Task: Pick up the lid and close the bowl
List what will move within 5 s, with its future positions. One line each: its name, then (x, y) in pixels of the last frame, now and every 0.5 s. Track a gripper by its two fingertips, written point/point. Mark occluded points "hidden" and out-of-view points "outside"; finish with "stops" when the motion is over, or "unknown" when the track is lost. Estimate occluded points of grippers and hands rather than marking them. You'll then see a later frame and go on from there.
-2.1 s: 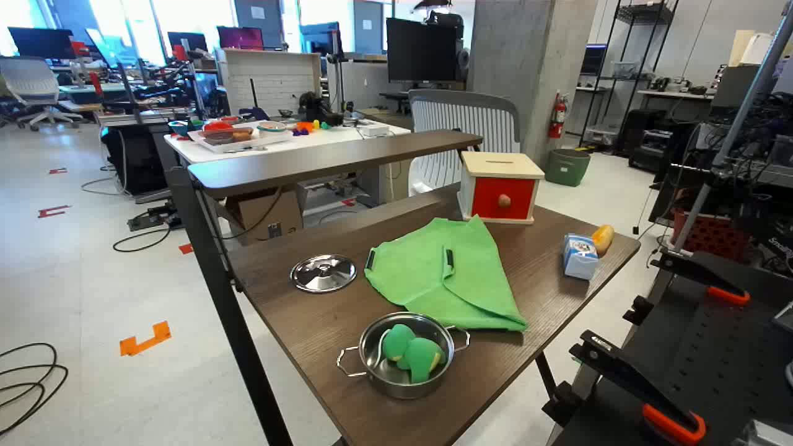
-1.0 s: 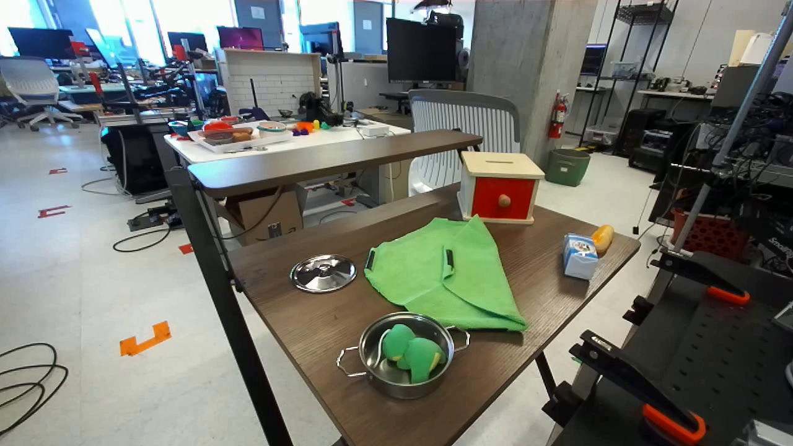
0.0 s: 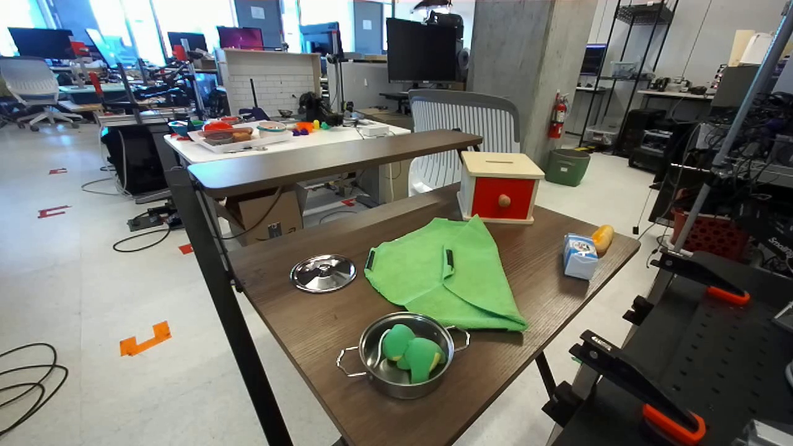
gripper: outside outside (625, 32)/(564, 34) (493, 82)/(419, 91) (422, 142)/(350, 157) (394, 195)/(328, 212) (377, 226)/(317, 246) (372, 235)/(316, 254) (362, 247)/(308, 266) (346, 262)/(310, 274) (330, 261)/(319, 264)

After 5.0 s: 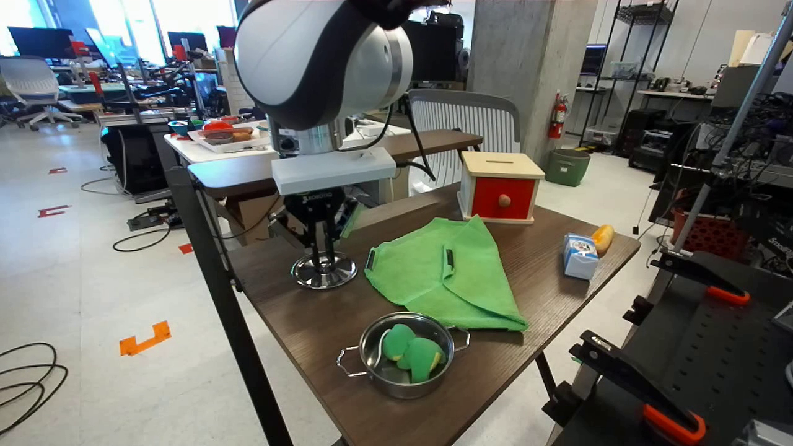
round steel pot lid: (325, 270) (322, 268) (312, 228) (334, 201) (414, 241) (438, 290) (454, 339) (423, 333) (404, 334) (402, 345) (400, 348)
gripper: (330, 261)/(319, 264) (329, 261)/(318, 265) (316, 219)/(304, 223) (337, 190)/(324, 194) (411, 222)/(401, 230) (462, 286)/(454, 298) (450, 318)/(441, 330) (418, 319)/(408, 330) (402, 317)/(391, 328) (402, 327)/(391, 339) (399, 327)/(383, 343)

